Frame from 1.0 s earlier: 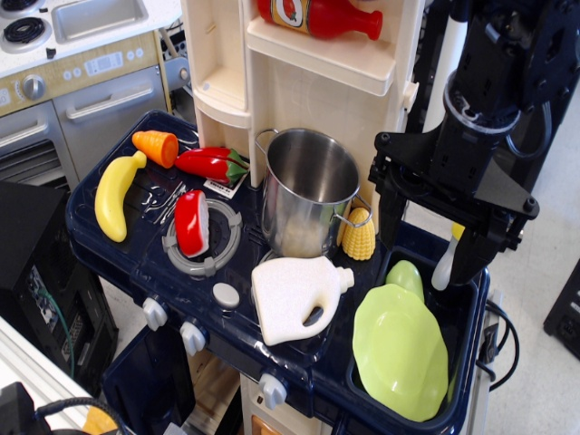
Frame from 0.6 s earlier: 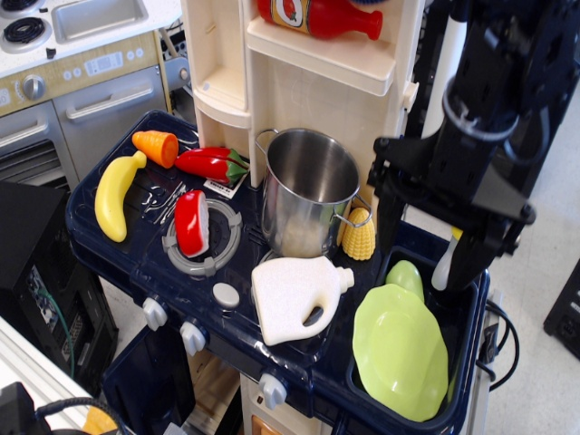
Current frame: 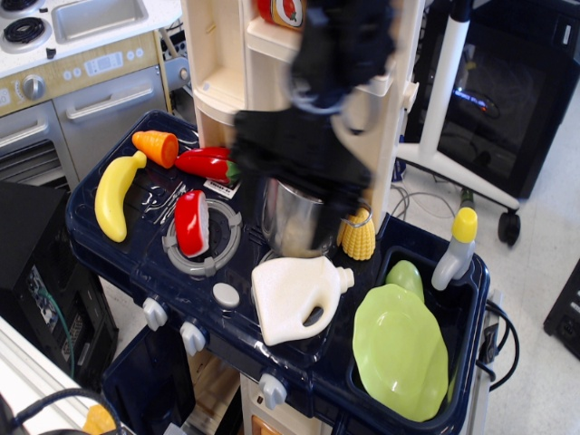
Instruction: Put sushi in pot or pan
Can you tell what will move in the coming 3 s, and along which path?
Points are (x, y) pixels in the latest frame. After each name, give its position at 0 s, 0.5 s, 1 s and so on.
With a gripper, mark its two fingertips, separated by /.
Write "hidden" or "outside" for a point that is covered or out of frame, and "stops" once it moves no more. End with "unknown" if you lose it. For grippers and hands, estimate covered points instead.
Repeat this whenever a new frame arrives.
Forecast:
red and white sushi: (192, 223) (192, 223) (192, 223) (190, 222) (190, 215) (207, 175) (270, 118)
black robot gripper: (248, 222)/(321, 250) (198, 209)/(261, 227) (152, 208)/(213, 222) (154, 233)/(204, 244) (170, 237)/(208, 240) (188, 193)/(227, 205) (254, 136)/(290, 152)

